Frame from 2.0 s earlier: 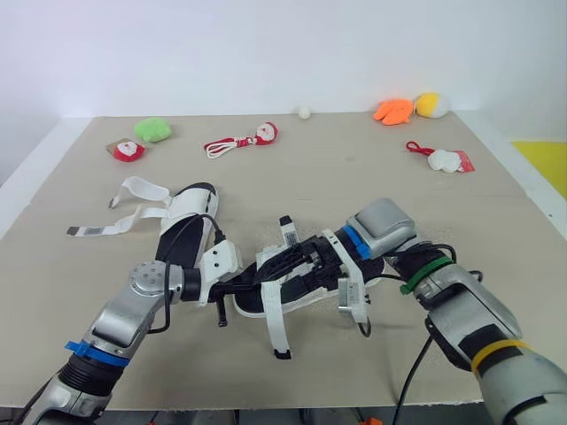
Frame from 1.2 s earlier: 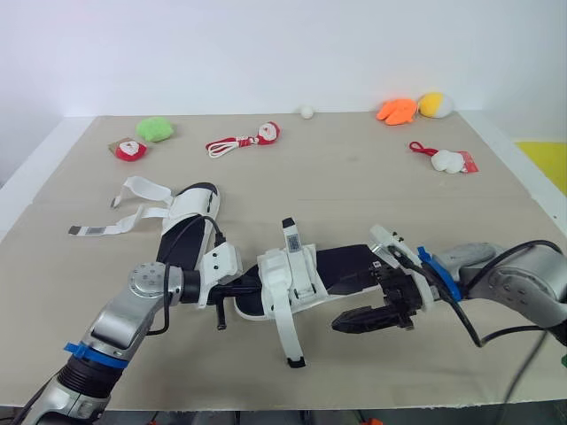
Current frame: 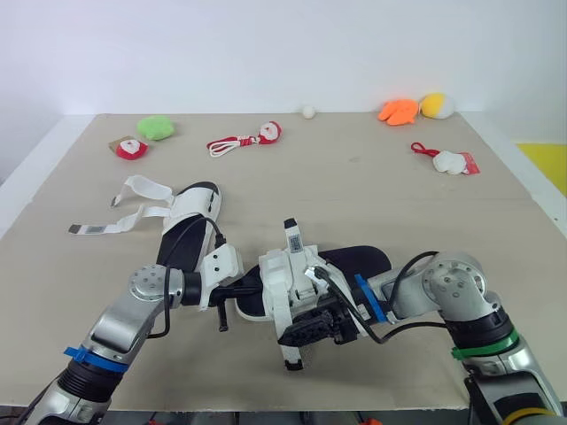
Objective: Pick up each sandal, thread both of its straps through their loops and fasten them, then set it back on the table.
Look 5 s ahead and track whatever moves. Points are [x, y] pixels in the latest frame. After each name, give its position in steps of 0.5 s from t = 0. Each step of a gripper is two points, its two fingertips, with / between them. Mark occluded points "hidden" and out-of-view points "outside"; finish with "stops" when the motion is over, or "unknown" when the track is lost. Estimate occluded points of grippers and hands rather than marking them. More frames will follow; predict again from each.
right gripper: [281, 338]/[277, 342] [276, 310]/[273, 313] [271, 281]/[268, 285] [268, 266]/[267, 270] [269, 270]/[268, 274] [270, 271]/[268, 275] [271, 274]/[270, 277] [272, 276]/[270, 280] [273, 278]/[271, 282] [279, 293]/[277, 296] [286, 285]/[288, 308]

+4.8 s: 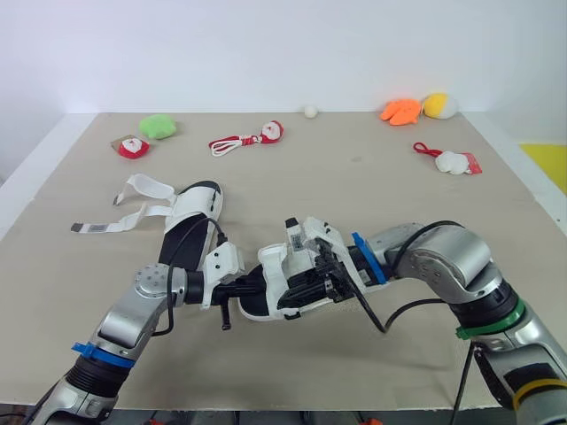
right gripper: [278, 303]/[276, 306] [299, 258]/[306, 310] [309, 248]/[308, 296] [295, 261]/[291, 291] [273, 278]/[270, 286] [276, 282]/[274, 286] [278, 288]/[276, 292] [278, 293]/[277, 297] [283, 302]/[282, 306] [285, 298]/[286, 312] [292, 274]/[301, 326]

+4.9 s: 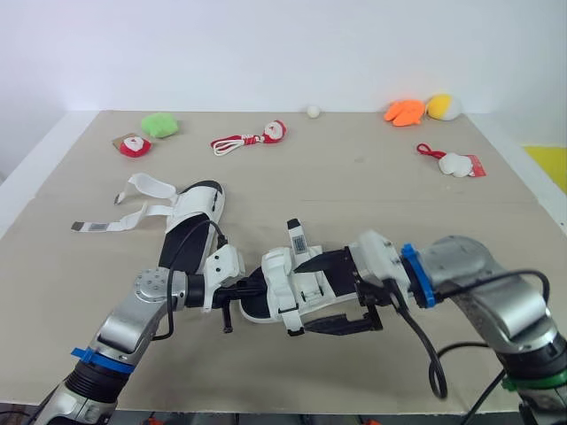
right gripper: [293, 271]/[302, 327] [289, 286]/[296, 324] [285, 301]/[289, 320] [282, 314]/[285, 318] [285, 316]/[288, 320] [288, 318]/[290, 322] [284, 304]/[285, 308] [275, 279]/[275, 283] [266, 255]/[264, 258] [264, 247]/[262, 251] [263, 245]/[262, 249]

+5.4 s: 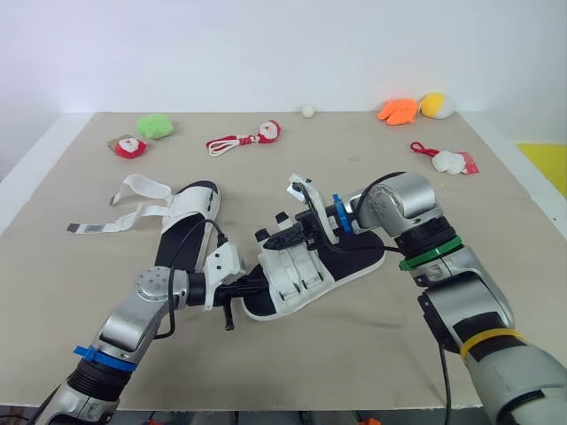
black and white sandal: [311, 274] [310, 274] [311, 273] [313, 273] [314, 273] [314, 273] [314, 273] [314, 273] [317, 268] [321, 264] [373, 222]
left gripper: [280, 282]/[280, 286] [280, 281]/[280, 285] [280, 281]/[280, 285] [281, 281]/[281, 286] [282, 282]/[282, 286] [282, 282]/[282, 286] [282, 282]/[282, 286] [282, 282]/[282, 286] [280, 273]/[285, 293] [277, 264]/[288, 300] [272, 243]/[288, 282]
right gripper: [264, 244]/[262, 248] [265, 245]/[263, 249] [261, 240]/[260, 245] [261, 220]/[258, 229] [268, 251]/[267, 255] [270, 229]/[269, 234] [313, 182]/[312, 228] [306, 237]/[315, 253] [308, 242]/[314, 252] [309, 246]/[314, 252] [368, 207]/[371, 207]

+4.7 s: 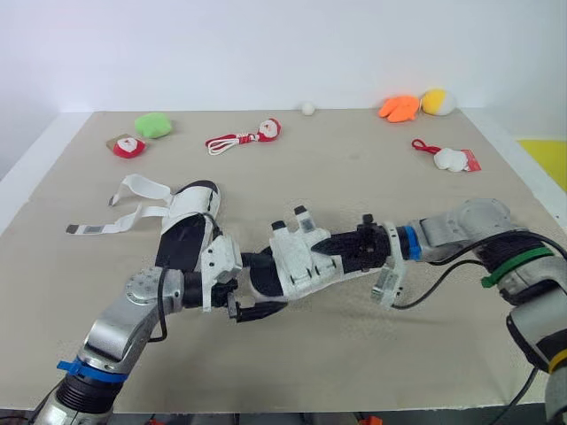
black and white sandal: [322, 262] [406, 195] [455, 212] [437, 211] [385, 199] [397, 220] [414, 220] [431, 220] [441, 220] stops
left gripper: [276, 260]/[289, 303] [268, 232]/[287, 269] [266, 222]/[286, 257] [256, 217]/[278, 251] [214, 206]/[242, 234] [221, 201]/[251, 229] [226, 201]/[255, 229] [231, 200]/[259, 229] [234, 200]/[261, 228] [230, 200]/[258, 228] [138, 180]/[181, 206]
right gripper: [310, 248]/[314, 251] [406, 179]/[410, 177] [439, 189]/[443, 186] [436, 204]/[453, 189] [379, 177]/[409, 148] [390, 202]/[398, 177] [408, 199]/[415, 180] [425, 196]/[432, 183] [428, 215]/[446, 183] [406, 209]/[426, 171] [307, 209]/[315, 174]

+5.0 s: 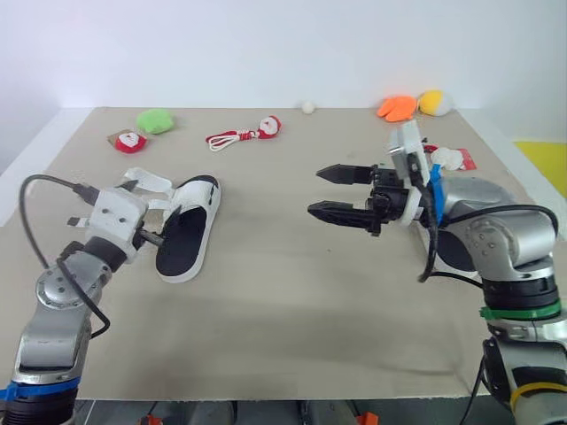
black and white sandal: [185, 228] [185, 228] [187, 228] [188, 227] [221, 247] [255, 276] [263, 291] stops
left gripper: [138, 180]/[181, 206] [152, 189]/[175, 212] [169, 194]/[184, 208] [185, 198]/[193, 204] [231, 229]/[235, 228] [267, 271]/[271, 268] [273, 287]/[277, 285] [259, 267]/[267, 286] [242, 239]/[253, 283] [231, 211]/[251, 253] [225, 203]/[251, 235]
right gripper: [307, 209]/[315, 174] [293, 213]/[301, 171] [294, 211]/[303, 169] [294, 208]/[304, 168] [324, 196]/[334, 159] [352, 236]/[353, 196] [362, 260]/[358, 218] [355, 270]/[353, 241] [346, 278]/[345, 266] [327, 285]/[327, 281] [307, 289]/[307, 284]

